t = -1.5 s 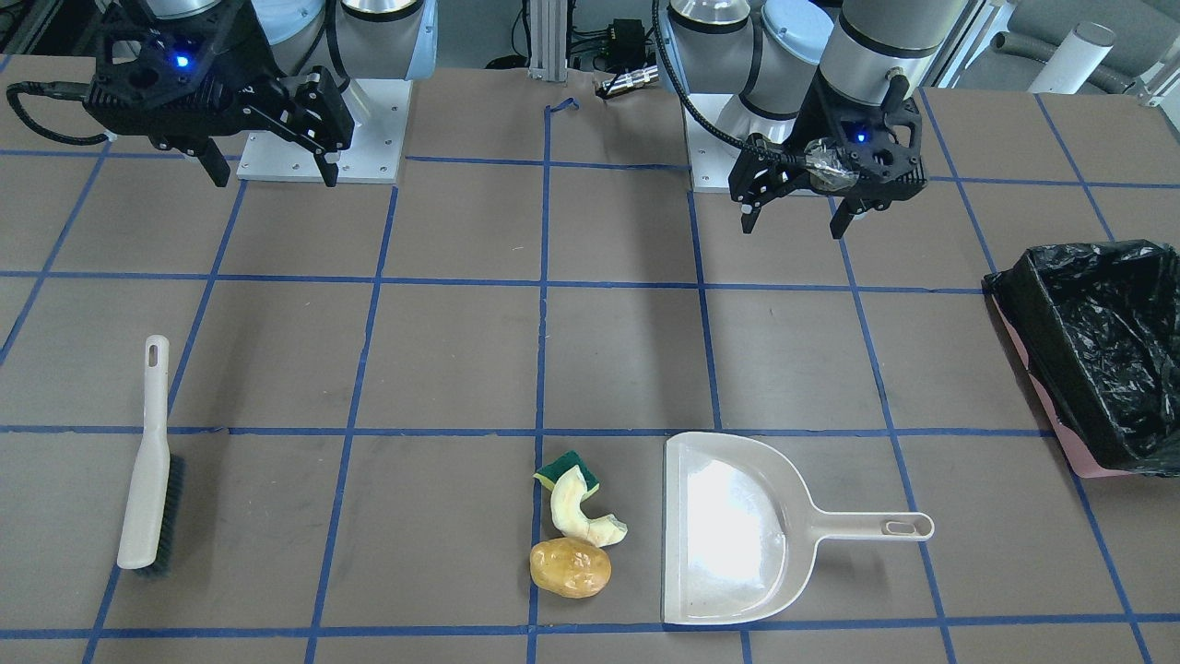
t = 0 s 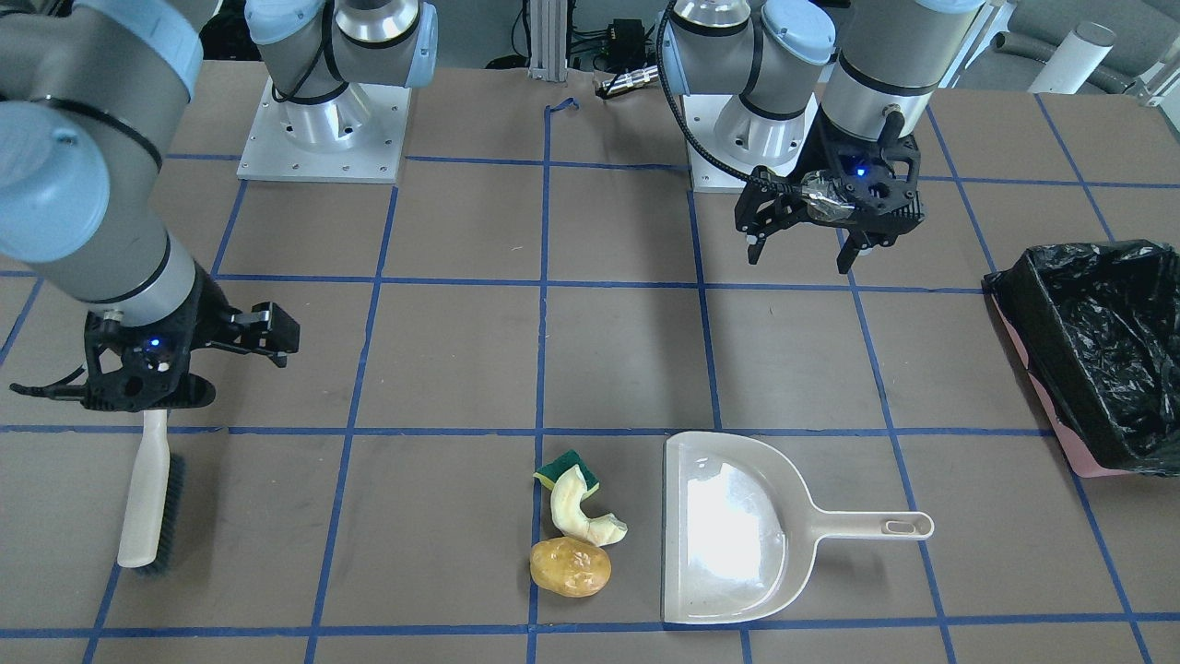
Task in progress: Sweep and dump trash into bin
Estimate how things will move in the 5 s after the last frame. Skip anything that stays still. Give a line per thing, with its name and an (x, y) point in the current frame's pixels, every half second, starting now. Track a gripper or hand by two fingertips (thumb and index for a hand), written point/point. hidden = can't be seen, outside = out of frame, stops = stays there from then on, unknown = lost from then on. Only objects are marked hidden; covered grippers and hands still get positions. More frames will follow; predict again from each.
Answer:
white hand brush: (149, 472) (149, 472) (149, 472) (149, 472) (149, 472) (152, 472) (162, 471) (190, 475) (249, 489) (309, 502) (365, 505)
robot's left gripper: (835, 273)/(753, 263) (866, 365)/(786, 323) (907, 464)/(857, 395) (911, 538)/(883, 461) (884, 554)/(862, 478) (878, 549)/(857, 475) (872, 545)/(855, 484) (861, 529)/(854, 503) stops
robot's right gripper: (282, 357)/(191, 361) (200, 390)/(116, 405) (193, 378)/(114, 396) (195, 374)/(127, 389) (185, 372)/(140, 382) (181, 370)/(148, 377) (175, 371)/(154, 375) (176, 367)/(154, 371) (232, 377)/(209, 380) (333, 390)/(310, 390) (427, 380)/(405, 377)

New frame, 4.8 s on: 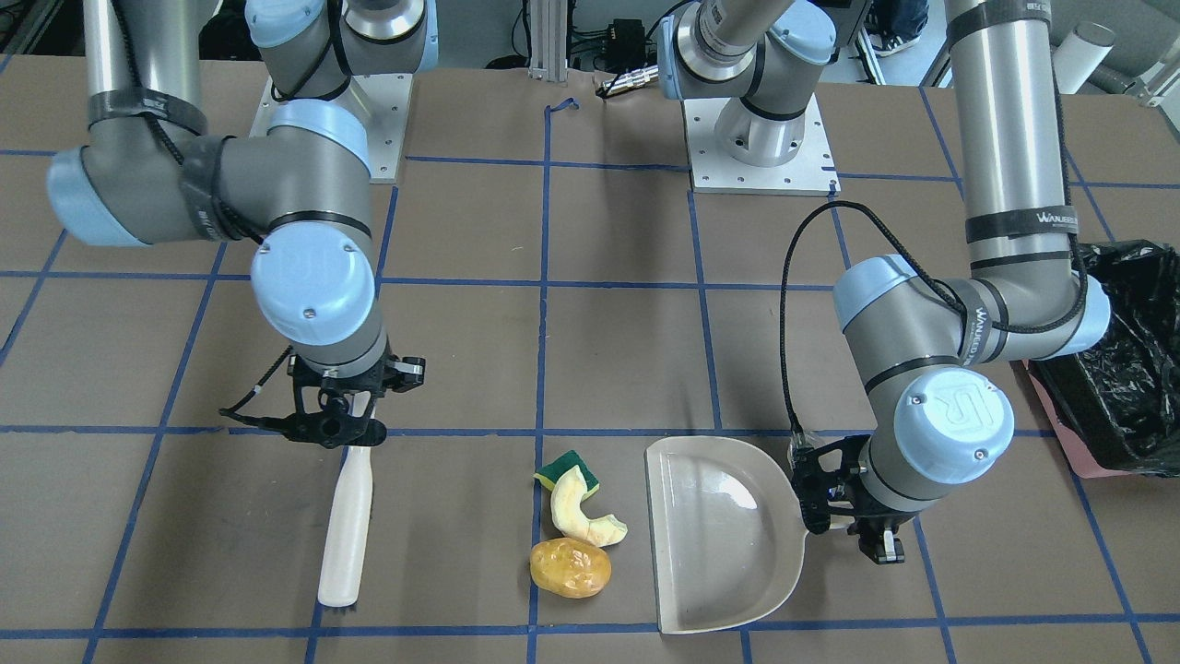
white hand brush: (348, 511) (400, 492) (451, 474) (496, 459) (522, 458) (560, 459) (600, 461) (628, 457) (655, 453) (683, 449) (620, 474)
green and yellow sponge: (566, 474) (566, 474) (566, 474) (566, 474) (568, 474) (596, 469) (628, 463) (652, 470) (675, 478) (698, 486) (701, 487)
pale yellow curved peel: (581, 511) (581, 511) (581, 511) (581, 511) (581, 511) (595, 517) (613, 525) stops
robot's right gripper: (395, 387)/(373, 385) (477, 366)/(456, 362) (516, 359)/(497, 353) (543, 353)/(524, 347) (563, 357)/(544, 351) (580, 362)/(562, 357) (626, 362)/(606, 358) (671, 354)/(652, 351) (708, 341)/(688, 340) (716, 338)/(695, 336) (657, 346)/(636, 343)

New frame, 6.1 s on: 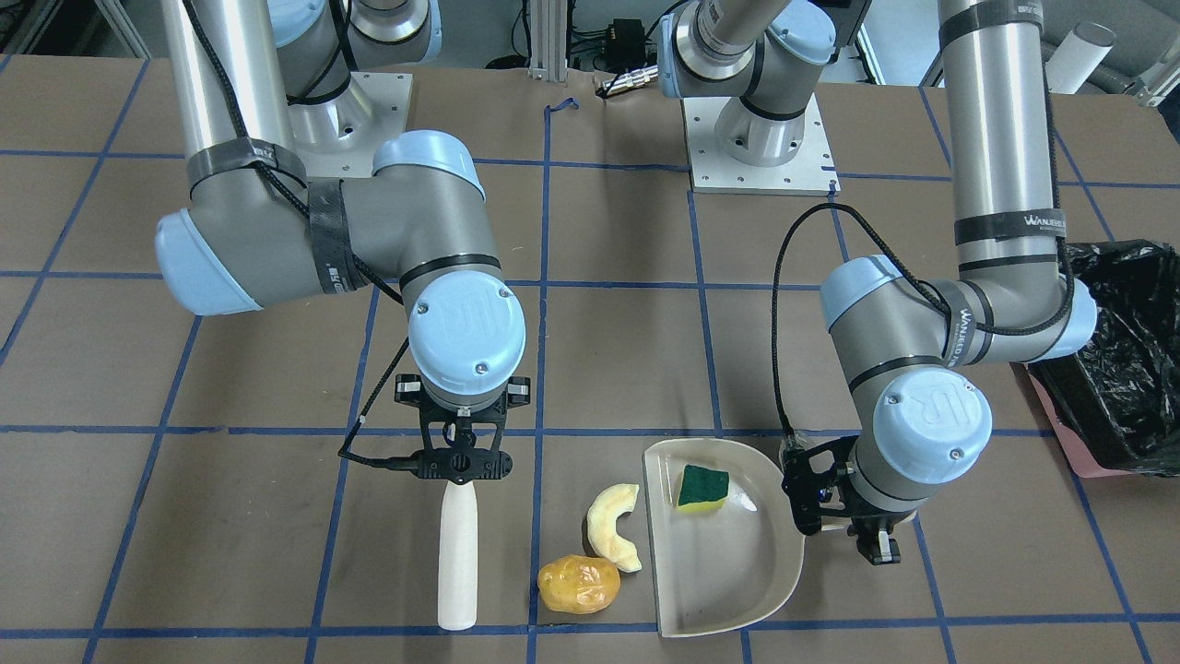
white hand brush: (457, 537) (499, 526) (540, 516) (572, 512) (596, 513) (619, 514) (641, 520) (678, 510) (684, 494) (578, 489) (371, 497)
green and yellow sponge: (702, 487) (702, 487) (702, 487) (702, 487) (702, 486) (702, 485) (710, 488) (725, 488) (730, 487) (733, 487) (748, 488)
pale yellow curved peel: (610, 526) (611, 526) (612, 526) (623, 524) (644, 522) (666, 519) (687, 523) (721, 530) (734, 532) (735, 532) (752, 534)
orange-brown potato: (579, 585) (592, 586) (606, 588) (621, 591) (638, 596) (656, 602) (688, 601) (720, 594) (732, 589) (739, 590) (760, 592)
human hand: outside outside (1103, 26)/(1080, 20) (1100, 28)/(1078, 22) (1095, 31)/(1073, 24) (1091, 34)/(1069, 27) (1092, 38)/(1069, 30) (1087, 48)/(1062, 40) (1085, 60)/(1060, 49) (1093, 65)/(1070, 51) (1104, 65)/(1084, 49)
robot's right gripper: (476, 402)/(453, 402) (514, 407)/(494, 406) (555, 399)/(535, 397) (599, 395)/(580, 393) (623, 397)/(603, 394) (638, 405)/(618, 402) (660, 413)/(640, 411) (694, 408)/(674, 406) (711, 380)/(691, 379) (639, 371)/(617, 370) (449, 388)/(425, 387)

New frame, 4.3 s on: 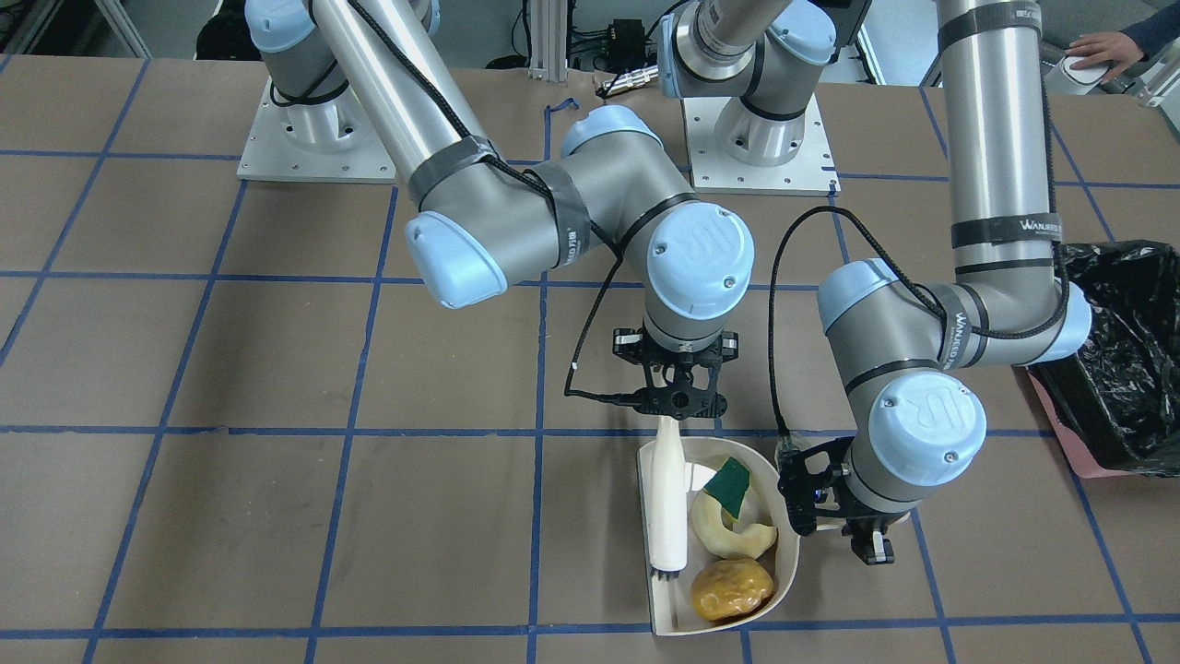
white hand brush: (667, 485) (461, 494) (263, 501) (200, 495) (137, 488) (124, 480) (133, 478) stops
white dustpan: (732, 533) (748, 535) (768, 533) (845, 485) (921, 436) (1041, 366) (1132, 316) (1162, 311) (1168, 324) (1174, 338) (1170, 347)
green and yellow sponge: (726, 487) (742, 488) (761, 486) (836, 439) (911, 392) (1027, 330) (1131, 290) hidden hidden hidden hidden
pale yellow curved peel: (728, 531) (745, 533) (765, 532) (839, 484) (914, 437) (1027, 369) (1118, 319) hidden hidden hidden hidden
orange-brown potato: (730, 588) (751, 591) (776, 591) (855, 544) (934, 497) (1050, 425) (1131, 368) hidden hidden hidden hidden
human hand: (1088, 65)/(1064, 52) (1099, 65)/(1078, 50) (1110, 64)/(1091, 48) (1111, 54)/(1091, 41) (1111, 45)/(1090, 34) (1120, 38)/(1097, 30) outside outside outside outside outside
robot's left gripper: (849, 530)/(842, 504) (847, 531)/(840, 505) (882, 531)/(873, 505) (943, 509)/(933, 483) (1025, 461)/(1015, 434) (1157, 399)/(1147, 373) outside outside outside outside outside
robot's right gripper: (679, 367)/(658, 366) (551, 382)/(528, 381) (301, 380)/(277, 380) (140, 378)/(118, 378) (139, 378)/(118, 379) (161, 375)/(140, 374) (170, 371)/(149, 371) (168, 373)/(148, 374) (170, 375)/(150, 375) (174, 374)/(153, 373) (180, 371)/(160, 371)

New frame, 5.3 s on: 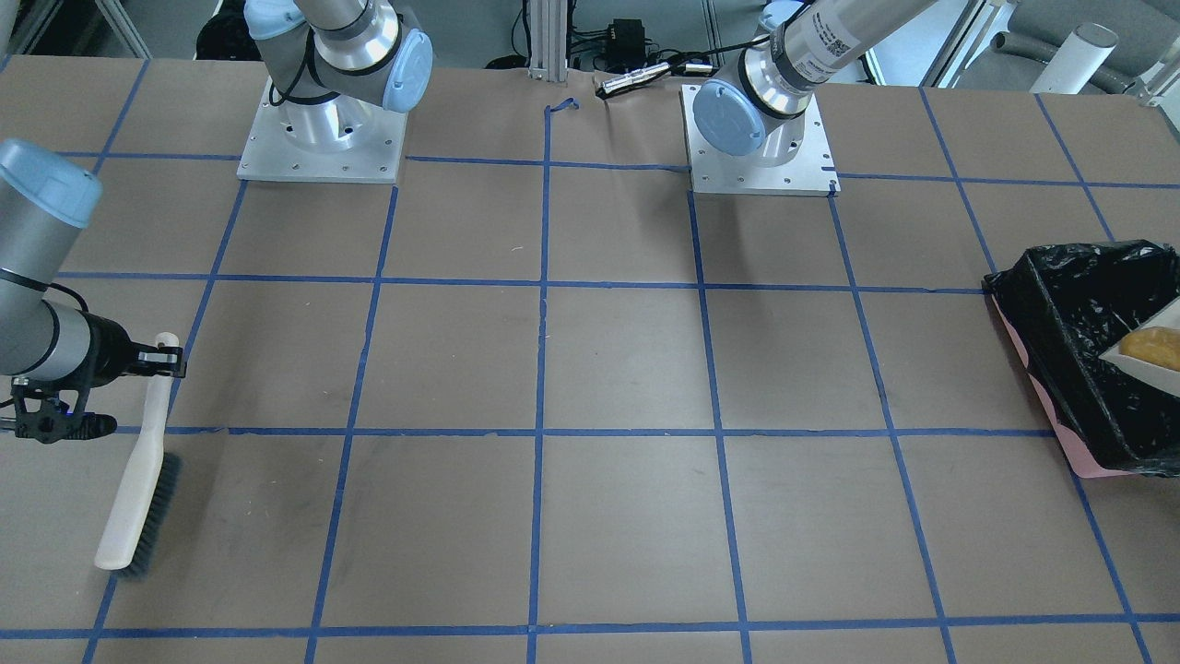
white dustpan: (1165, 350) (1160, 352) (1157, 350) (1159, 339) (1164, 329) (1167, 323) (1167, 314) (1168, 306) (1170, 297) (1170, 288) (1166, 277)
green and yellow sponge: hidden hidden (1174, 314) (1176, 307) (1175, 296) (1172, 288) (1159, 283) (1146, 297) (1134, 313) (1123, 326) (1123, 326)
pale yellow curved peel: hidden hidden (1154, 321) (1107, 322) (1079, 323) stops
orange-brown potato: (1156, 347) (1149, 345) (1095, 323) (1058, 301) stops
robot's right gripper: (181, 371)/(161, 370) (189, 371)/(151, 370) (193, 370)/(141, 369) (174, 374)/(111, 370) (123, 324)/(33, 318) (87, 212)/outside (217, 190)/(113, 183) (256, 187)/(148, 183) (258, 205)/(147, 205) stops

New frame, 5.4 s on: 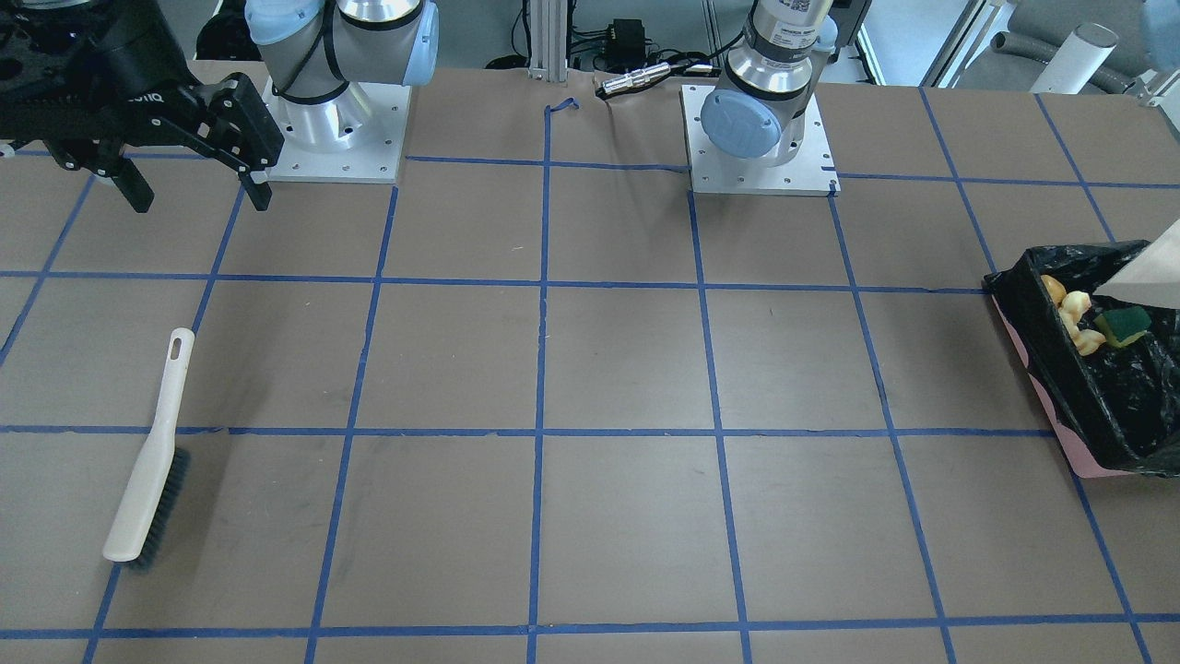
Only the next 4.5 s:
white dustpan: (1163, 269) (1125, 278) (1067, 292) (1006, 308) (938, 334) (874, 376) (845, 425) (814, 465) (788, 488) (784, 502)
robot's left gripper: outside outside outside (1157, 347)/(1154, 330) (1051, 379)/(1044, 359) (994, 395)/(985, 373) (958, 421)/(947, 398) (932, 472)/(924, 447) (910, 499)/(903, 474) (903, 515)/(896, 490)

